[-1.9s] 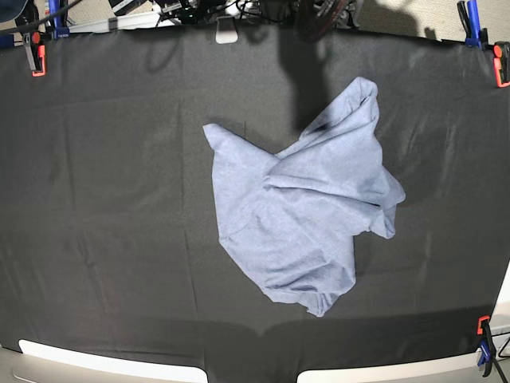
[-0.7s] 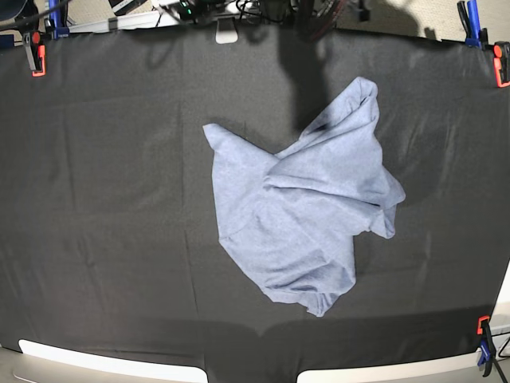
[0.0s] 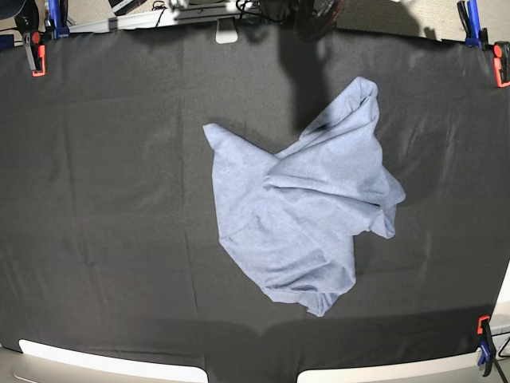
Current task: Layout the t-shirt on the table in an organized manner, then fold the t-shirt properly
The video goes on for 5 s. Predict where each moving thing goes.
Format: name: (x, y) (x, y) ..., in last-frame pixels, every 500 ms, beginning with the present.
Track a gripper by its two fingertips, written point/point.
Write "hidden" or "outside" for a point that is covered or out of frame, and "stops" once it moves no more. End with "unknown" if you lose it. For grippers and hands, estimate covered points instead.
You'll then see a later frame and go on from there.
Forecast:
light blue t-shirt: (304, 203) (304, 203) (304, 203) (304, 203) (304, 203) (304, 203) (304, 203) (338, 205) (355, 204) (361, 202) (361, 202)
robot's left gripper: outside outside (424, 33)/(415, 30) (432, 137)/(422, 134) (434, 214)/(418, 211) (378, 229)/(361, 221) (375, 212)/(361, 206) (474, 258)/(473, 258) (498, 225)/(497, 225) stops
robot's right gripper: outside outside (217, 10)/(202, 23) (223, 100)/(205, 111) (217, 109)/(200, 121) (218, 109)/(200, 120) (218, 109)/(200, 120) (218, 110)/(200, 121) (225, 120)/(203, 132) (259, 209)/(231, 216) (257, 245)/(233, 248)

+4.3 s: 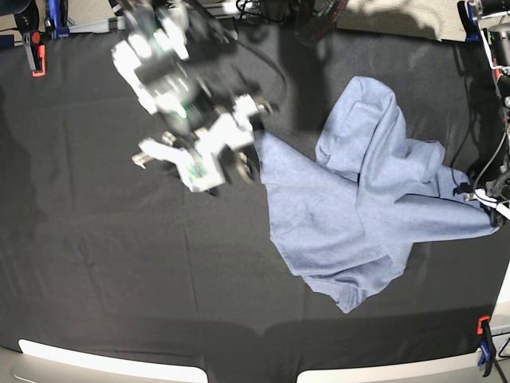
robot's left gripper: (497, 224)/(497, 224) (497, 224)/(497, 224) (498, 226)/(497, 226) (498, 226)/(497, 226) (498, 226)/(497, 226) (494, 222)/(494, 222) (476, 211)/(475, 211) stops
robot's right gripper: (249, 179)/(219, 191) (263, 243)/(237, 246) (271, 234)/(248, 236) (293, 234)/(271, 236) (266, 234)/(266, 234) (231, 232)/(231, 232) (215, 204)/(203, 207) (268, 248)/(243, 250) (289, 238)/(266, 241) (303, 237)/(280, 240) (297, 231)/(291, 232)

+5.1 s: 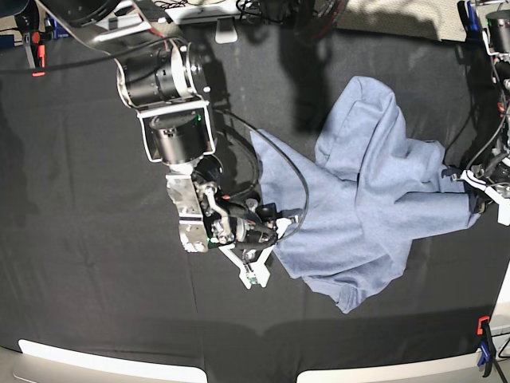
light blue t-shirt: (359, 202) (341, 196) (315, 186) (276, 175) (255, 169) (253, 169) (240, 172) (227, 174) stops
robot's left gripper: (476, 211)/(475, 211) (474, 204)/(473, 204) (448, 201)/(443, 201) (423, 178)/(417, 177) (424, 157)/(418, 157) (397, 161)/(394, 162) (316, 218)/(316, 218) (212, 214)/(198, 200) (320, 183)/(305, 174) (305, 142)/(292, 136) (334, 181)/(319, 175)
robot's right gripper: (293, 231)/(293, 231) (278, 224)/(278, 224) (200, 187)/(200, 187) (100, 155)/(99, 155) (73, 156)/(73, 156) (77, 159)/(76, 159) (78, 162)/(78, 162) (79, 161)/(78, 161) (79, 162)/(78, 162) stops

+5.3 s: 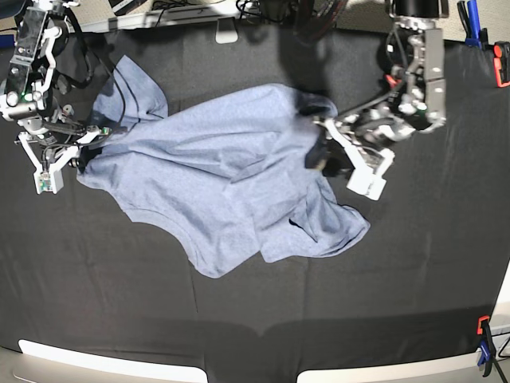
light blue t-shirt: (227, 174) (228, 174) (246, 169) (256, 167) (262, 165) (260, 162) (260, 162) (260, 162) (260, 162) (260, 162) (269, 165)
robot's left gripper: (319, 169)/(305, 161) (298, 166)/(297, 166) (407, 151)/(406, 151) (472, 105)/(471, 105) (490, 109)/(475, 108) (503, 171)/(482, 168) (427, 229)/(407, 225) (374, 236)/(357, 225) (351, 217)/(351, 217) (364, 243)/(348, 231) (392, 246)/(391, 246)
robot's right gripper: (82, 164)/(82, 164) (82, 163)/(82, 163) (83, 163)/(82, 163) (86, 163)/(85, 163) (87, 165)/(87, 165) (104, 201)/(83, 203) (131, 195)/(109, 200) (145, 195)/(123, 199) stops

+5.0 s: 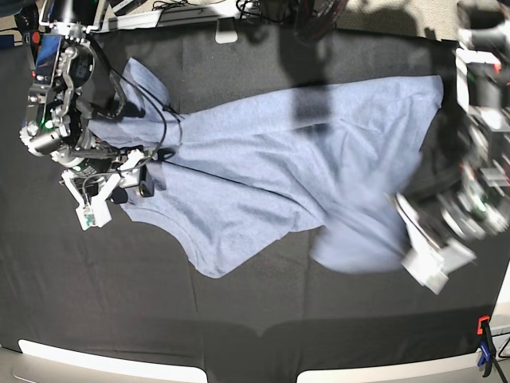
light blue t-shirt: (269, 165) (278, 167) (288, 170) (290, 170) (290, 170) (285, 182) (258, 204) (252, 207) stops
robot's left gripper: (392, 246)/(391, 246) (478, 272)/(478, 272) (480, 262)/(460, 258) (398, 248)/(378, 243) (384, 246)/(364, 240) (384, 246)/(364, 240) (382, 228)/(363, 222) (384, 225)/(364, 219) (429, 178)/(410, 175) (439, 115)/(422, 113) (415, 102)/(405, 101)
robot's right gripper: (148, 194)/(126, 198) (148, 194)/(126, 198) (147, 204)/(125, 208) (179, 277)/(158, 282) (215, 256)/(196, 262) (196, 265)/(195, 265) (100, 329)/(99, 330) (102, 315)/(84, 316) (114, 269)/(96, 273) (111, 219)/(92, 223) (109, 206)/(89, 210)

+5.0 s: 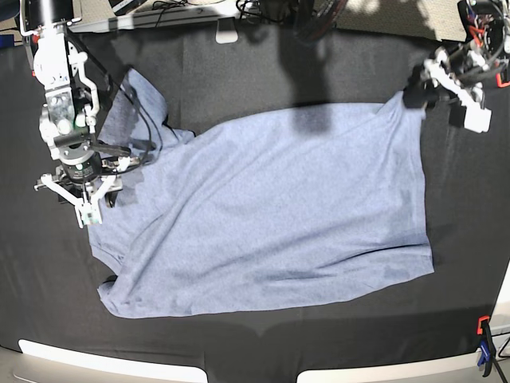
light blue t-shirt: (252, 207) (252, 207) (252, 207) (252, 207) (252, 207) (252, 207) (254, 206) (260, 202) (264, 199) stops
robot's left gripper: (413, 105)/(404, 103) (374, 213)/(363, 209) (430, 179)/(420, 177) (457, 103)/(446, 101) (446, 119)/(434, 116) (429, 110)/(416, 104) (400, 99)/(388, 92) (462, 131)/(462, 131) (466, 129)/(466, 129) stops
robot's right gripper: (109, 207)/(89, 210) (124, 204)/(105, 207) (129, 204)/(109, 206) (129, 205)/(109, 208) (129, 206)/(109, 209) (129, 207)/(110, 210) (129, 207)/(110, 210) (134, 191)/(116, 196) (126, 124)/(108, 129) (124, 101)/(96, 102) (144, 112)/(118, 107)

